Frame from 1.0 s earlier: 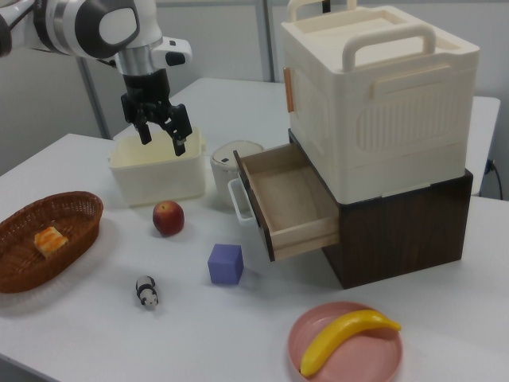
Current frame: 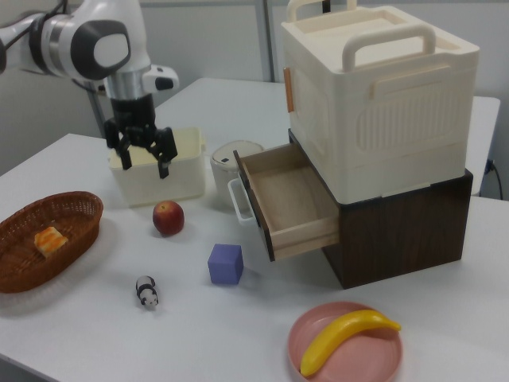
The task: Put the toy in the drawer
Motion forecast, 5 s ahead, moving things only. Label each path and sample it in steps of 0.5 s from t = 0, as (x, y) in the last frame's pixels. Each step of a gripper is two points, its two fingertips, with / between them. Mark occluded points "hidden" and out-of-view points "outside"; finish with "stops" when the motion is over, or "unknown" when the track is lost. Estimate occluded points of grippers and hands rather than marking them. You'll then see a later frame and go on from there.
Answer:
panda toy: (147, 292) (147, 292) (147, 292) (147, 292) (147, 292) (147, 292) (147, 291) (146, 290) (153, 251) (162, 197) (202, 183)
gripper: (164, 176)/(130, 169) (154, 216)/(117, 215) (161, 246)/(121, 249) (161, 261)/(121, 264) (161, 271)/(121, 275) (160, 272)/(119, 276) (161, 286)/(121, 290) (154, 290)/(137, 292) (160, 272)/(143, 274) (170, 200)/(155, 202) (209, 156)/(194, 155)

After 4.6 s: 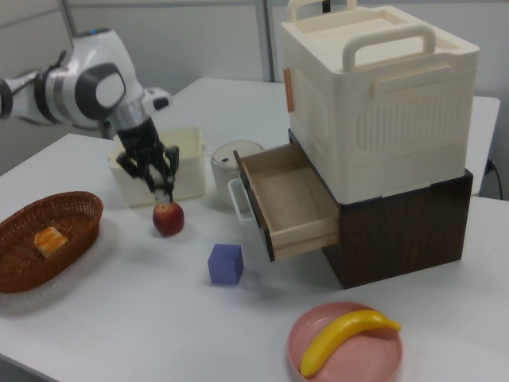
panda toy: (163, 189) (209, 182) (255, 176) (270, 186) (276, 197) (277, 201) stops
gripper: (170, 189)/(155, 191) (220, 157)/(205, 156) (266, 172)/(252, 169) (280, 184)/(265, 181) (284, 199)/(269, 196) (293, 200)/(262, 192) (273, 150)/(241, 142) (204, 144)/(174, 135) (191, 143)/(161, 132) (185, 141)/(155, 130) (177, 140)/(147, 130)

